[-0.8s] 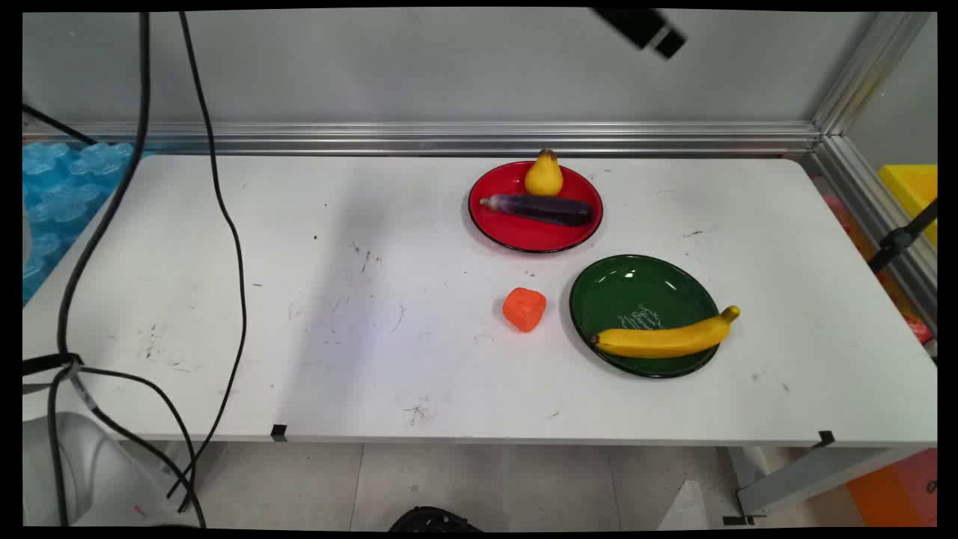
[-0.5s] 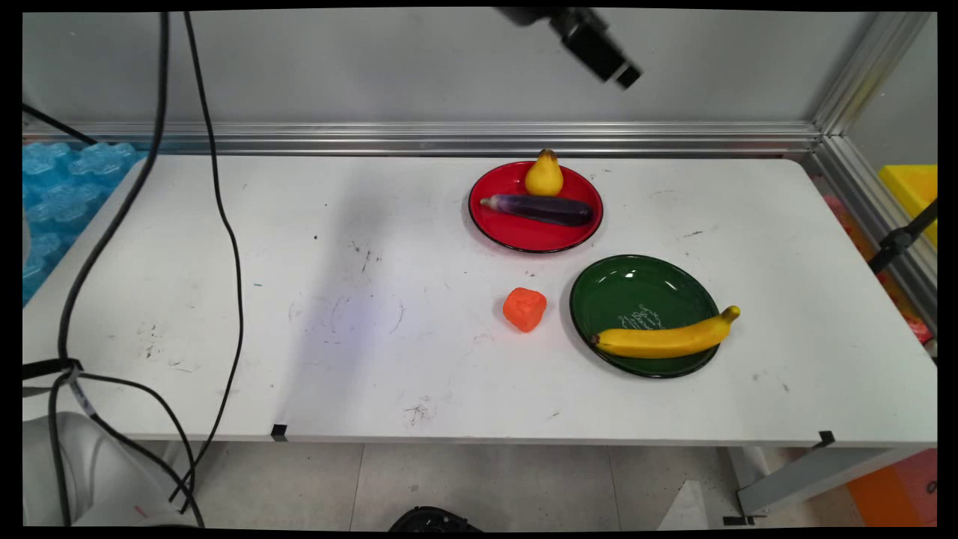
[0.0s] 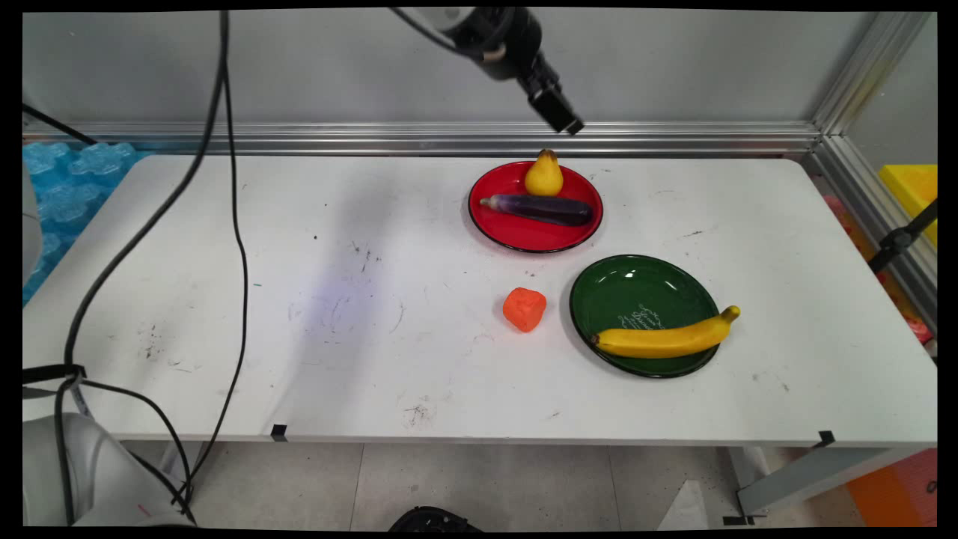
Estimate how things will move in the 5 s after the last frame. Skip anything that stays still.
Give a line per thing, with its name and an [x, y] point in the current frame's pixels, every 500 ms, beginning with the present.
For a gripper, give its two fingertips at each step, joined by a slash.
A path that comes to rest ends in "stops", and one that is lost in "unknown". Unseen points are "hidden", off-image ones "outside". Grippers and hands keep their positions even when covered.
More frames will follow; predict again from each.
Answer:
purple eggplant: [539, 210] [539, 210] [539, 210] [539, 210] [539, 210] [539, 207] [539, 198] [539, 182] [537, 199] [533, 243] [528, 282]
robot gripper: [569, 133]/[579, 124] [541, 169]/[551, 162] [530, 191]/[537, 183] [523, 206]/[527, 195] [519, 218]/[521, 202] [519, 219]/[519, 201] [516, 211]/[515, 195] [512, 197]/[512, 180] [506, 213]/[507, 196] [498, 257]/[501, 236] [491, 295]/[494, 274]

